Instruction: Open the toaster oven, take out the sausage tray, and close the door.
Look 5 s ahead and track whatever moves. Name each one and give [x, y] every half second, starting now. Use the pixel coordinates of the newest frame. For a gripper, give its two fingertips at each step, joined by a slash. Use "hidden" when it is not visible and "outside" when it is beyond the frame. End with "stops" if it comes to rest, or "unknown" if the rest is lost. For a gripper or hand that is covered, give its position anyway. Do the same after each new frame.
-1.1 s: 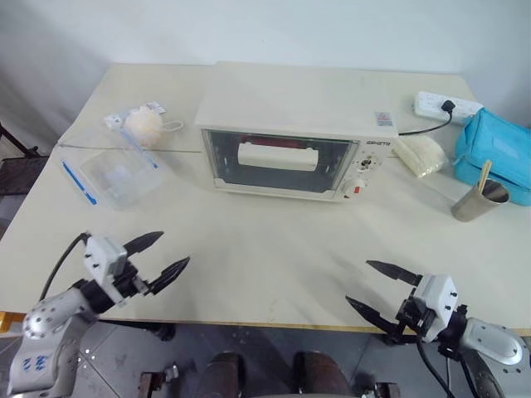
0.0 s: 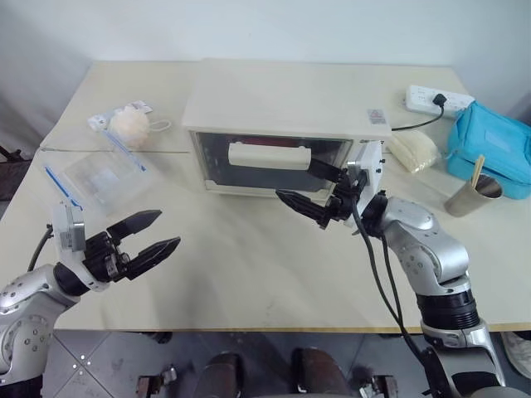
glass toaster oven door with white handle: [268, 164] [268, 175] [269, 187] [270, 201] [269, 224] [267, 225] [263, 225] [258, 225] [255, 224] [258, 223] [266, 222]
metal baking tray: [266, 143] [268, 143] [270, 143] [273, 143] [273, 143] [270, 143] [266, 143] [262, 143] [259, 148] [264, 170] [272, 189]
red sausage: [267, 142] [267, 143] [268, 142] [271, 142] [272, 142] [269, 142] [264, 142] [259, 142] [256, 151] [259, 179] [269, 198]
red sausage: [248, 137] [249, 135] [249, 135] [252, 134] [253, 134] [250, 134] [245, 134] [241, 134] [237, 139] [239, 162] [245, 181]
left gripper: [162, 211]/[181, 238] [166, 188]/[180, 205] [182, 155]/[187, 159] [214, 173]/[217, 176] [225, 213]/[228, 216] [215, 215]/[224, 226] [199, 195]/[219, 218] [207, 170]/[228, 194] [214, 151]/[235, 174] [209, 147]/[228, 168] [201, 175]/[210, 184]
right gripper: [295, 161]/[275, 192] [296, 187]/[279, 227] [297, 203]/[285, 248] [317, 216]/[303, 259] [361, 219]/[339, 256] [289, 156]/[273, 190] [277, 145]/[272, 158] [272, 152]/[272, 158] [268, 162]/[268, 166] [270, 194]/[272, 200] [283, 212]/[286, 218]

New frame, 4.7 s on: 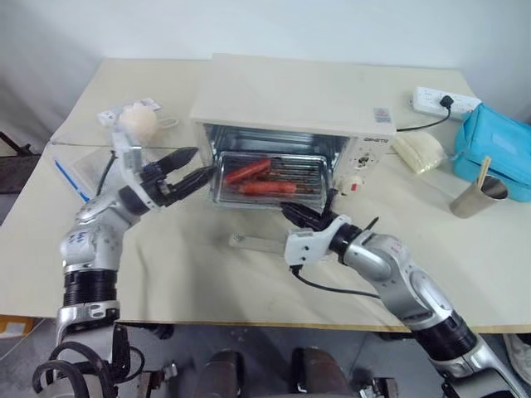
glass toaster oven door with white handle: [266, 222] [265, 221] [265, 221] [264, 221] [265, 222] [267, 223] [269, 207] [278, 175] [283, 160] stops
metal baking tray: [270, 180] [273, 196] [262, 203] [252, 205] [213, 222] [145, 230] [109, 225] [124, 226] [188, 243] [257, 252] [290, 251]
red sausage: [267, 188] [270, 204] [261, 212] [253, 215] [219, 229] [158, 233] [126, 227] [140, 228] [199, 253] [260, 270] [289, 272]
red sausage: [247, 171] [244, 187] [233, 197] [229, 208] [199, 230] [138, 244] [106, 242] [119, 242] [178, 258] [241, 266] [272, 263]
left gripper: [198, 148]/[217, 167] [203, 192]/[206, 195] [215, 198]/[215, 202] [212, 203]/[211, 208] [178, 230]/[177, 236] [119, 255]/[120, 261] [88, 258]/[90, 264] [101, 256]/[102, 263] [155, 258]/[154, 264] [219, 249]/[216, 254] [257, 237]/[253, 242]
right gripper: [280, 203]/[282, 209] [285, 218]/[288, 224] [279, 224]/[283, 229] [280, 224]/[279, 235] [310, 222]/[306, 240] [332, 231]/[330, 240] [326, 220]/[325, 223] [331, 194]/[327, 200] [360, 213]/[348, 241] [385, 246]/[368, 288] [396, 259]/[376, 302]

